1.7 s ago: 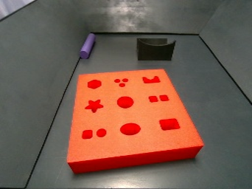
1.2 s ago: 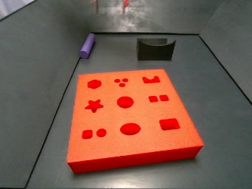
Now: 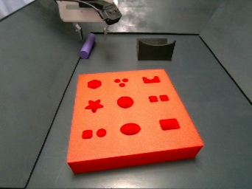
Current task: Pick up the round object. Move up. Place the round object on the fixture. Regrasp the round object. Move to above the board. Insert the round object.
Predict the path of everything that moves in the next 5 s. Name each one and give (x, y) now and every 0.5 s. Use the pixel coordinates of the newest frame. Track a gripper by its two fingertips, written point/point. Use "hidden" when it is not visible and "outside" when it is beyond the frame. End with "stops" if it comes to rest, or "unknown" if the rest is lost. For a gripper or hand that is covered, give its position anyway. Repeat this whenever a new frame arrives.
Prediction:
purple cylinder: (88, 46) (91, 46) (94, 46) (96, 47) (97, 46) (98, 45) (98, 37) (98, 28) (96, 16) (94, 5) (100, 6)
gripper: (105, 39)/(84, 39) (107, 40)/(87, 40) (110, 41)/(90, 40) (111, 45)/(91, 44) (105, 44)/(97, 44) (106, 42)/(98, 41) (107, 37)/(98, 36) (106, 26)/(97, 26) (106, 15)/(96, 15) (104, 2)/(94, 2) (111, 5)/(100, 6)

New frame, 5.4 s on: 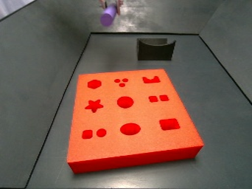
purple cylinder: (109, 15) (123, 25) (142, 17) (151, 1) (153, 1) (158, 5) (158, 24) (157, 34) (157, 39) stops
gripper: (120, 15)/(109, 16) (133, 25)/(121, 26) (149, 20)/(137, 22) (156, 4)/(144, 4) (161, 2)/(150, 2) (161, 19)/(150, 19) (160, 37)/(150, 37) (160, 46)/(150, 46) (168, 42)/(146, 42) (171, 25)/(147, 25) (178, 10)/(152, 9)

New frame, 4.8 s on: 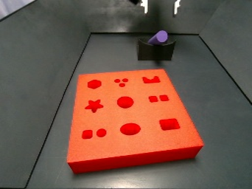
purple cylinder: (157, 39) (157, 39) (157, 39) (157, 39) (157, 39) (157, 39) (157, 39) (157, 39) (157, 39) (157, 38) (158, 26)
gripper: (174, 16)/(149, 16) outside outside outside outside outside outside outside (175, 22)/(149, 22) (167, 38)/(152, 38) (166, 25)/(154, 25)

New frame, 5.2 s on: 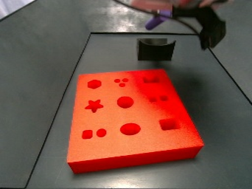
purple cylinder: (158, 19) (157, 1) hidden hidden hidden (120, 0) (118, 0) (119, 6) (127, 37) (129, 61) (126, 70)
gripper: (167, 17)/(155, 16) outside outside outside outside outside outside outside (145, 20)/(119, 18) (142, 49)/(120, 47) (141, 53)/(119, 52)

